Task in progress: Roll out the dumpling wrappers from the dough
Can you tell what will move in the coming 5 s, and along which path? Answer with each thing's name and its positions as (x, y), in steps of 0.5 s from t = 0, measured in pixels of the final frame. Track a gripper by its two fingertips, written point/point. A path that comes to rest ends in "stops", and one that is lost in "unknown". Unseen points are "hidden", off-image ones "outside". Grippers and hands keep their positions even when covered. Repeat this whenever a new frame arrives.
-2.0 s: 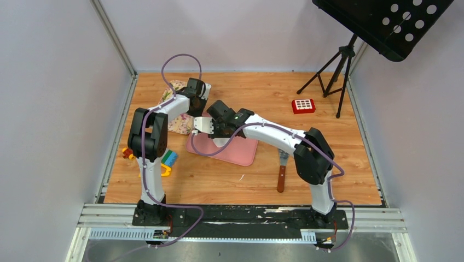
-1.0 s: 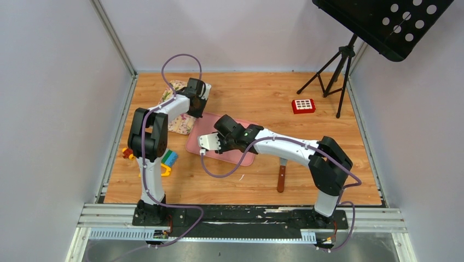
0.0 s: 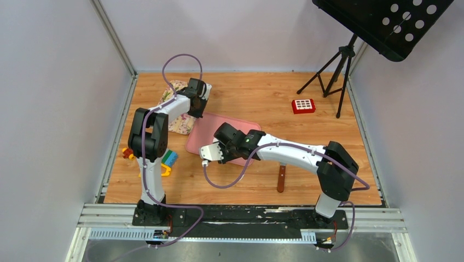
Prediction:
robot's right gripper: (233, 154)/(231, 148) (239, 156)/(238, 150) (236, 144)/(236, 137) (229, 140)/(229, 134) (230, 141)/(230, 135) (233, 150)/(232, 144) (233, 152)/(232, 146) (235, 157)/(233, 151) (236, 145)/(235, 139) (226, 144)/(225, 138) (224, 137)/(223, 131)

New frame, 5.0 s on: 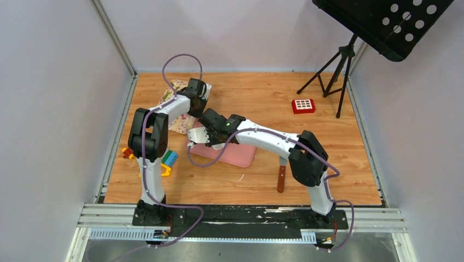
robot's right gripper: (224, 136)/(223, 131) (229, 146)/(227, 140) (230, 151)/(229, 145) (232, 153)/(230, 148) (226, 140)/(225, 134) (229, 146)/(228, 140) (232, 154)/(230, 147) (234, 158)/(231, 151) (230, 149)/(228, 143) (228, 142)/(226, 135) (231, 151)/(230, 144)

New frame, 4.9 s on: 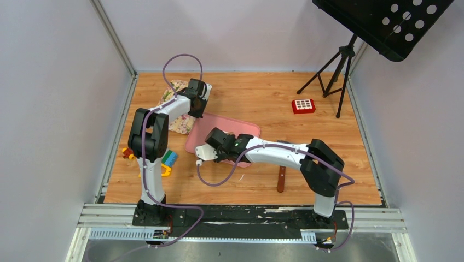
robot's right gripper: (231, 150)/(229, 143) (233, 155)/(230, 148) (237, 163)/(234, 155) (240, 137)/(240, 130) (228, 135)/(228, 128) (228, 141)/(227, 135) (230, 146)/(229, 139) (231, 149)/(229, 142) (233, 155)/(231, 148) (235, 158)/(232, 150) (238, 161)/(235, 154)

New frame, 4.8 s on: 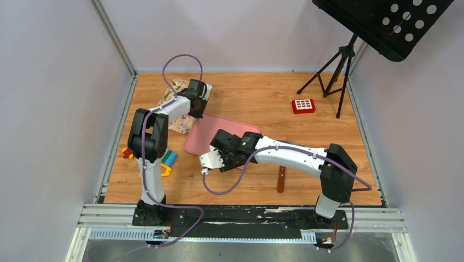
robot's right gripper: (237, 161)/(234, 153) (233, 134)/(233, 127) (225, 135)/(224, 129) (225, 143)/(224, 137) (228, 150)/(226, 143) (230, 155)/(228, 148) (234, 162)/(232, 155) (227, 128)/(227, 121) (228, 137)/(227, 131) (233, 145)/(232, 138) (234, 150)/(233, 143)

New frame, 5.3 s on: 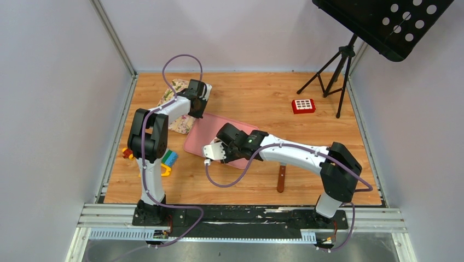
wooden dough roller: (225, 142) (227, 144) (228, 144) (228, 145) (228, 146) (228, 146) (228, 146) (229, 143) (234, 144) (237, 141) (238, 128)
robot's left gripper: (197, 116)/(197, 116) (197, 116)/(197, 116) (197, 116)/(197, 116) (197, 116)/(197, 116) (197, 116)/(197, 116) (197, 116)/(197, 116) (197, 116)/(197, 116) (194, 118)/(200, 119) (192, 116)/(207, 122) (204, 102)/(218, 112) (231, 120)/(234, 135)
robot's right gripper: (235, 153)/(234, 146) (237, 157)/(235, 149) (251, 178)/(250, 177) (250, 176)/(248, 170) (244, 181)/(240, 170) (236, 182)/(232, 172) (236, 180)/(233, 174) (235, 160)/(234, 153) (239, 128)/(241, 121) (246, 118)/(248, 110) (244, 118)/(246, 110)

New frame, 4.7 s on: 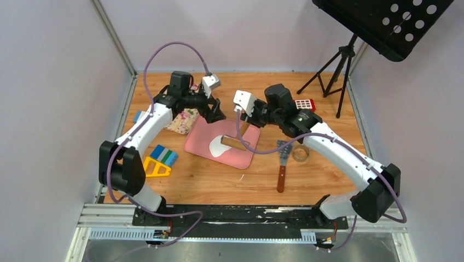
wooden dough roller: (238, 139) (238, 123) (238, 129) (238, 132) (237, 132) (238, 133) (238, 135) (236, 136) (234, 137) (230, 138) hidden
robot's left gripper: (218, 104)/(227, 118) (234, 126)/(236, 139) (236, 128)/(236, 140) (235, 122)/(236, 135) (235, 130)/(235, 130) (235, 132)/(235, 132) (236, 135)/(236, 135) (236, 136)/(236, 136) (235, 130)/(235, 137) (206, 105)/(217, 116) (202, 115)/(213, 122)
robot's right gripper: (245, 117)/(247, 110) (244, 116)/(246, 109) (245, 118)/(247, 111) (245, 119)/(247, 111) (245, 117)/(247, 110) (245, 123)/(250, 104) (241, 130)/(243, 115) (244, 132)/(245, 126) (246, 131)/(247, 125) (237, 136)/(237, 130) (223, 142)/(222, 136)

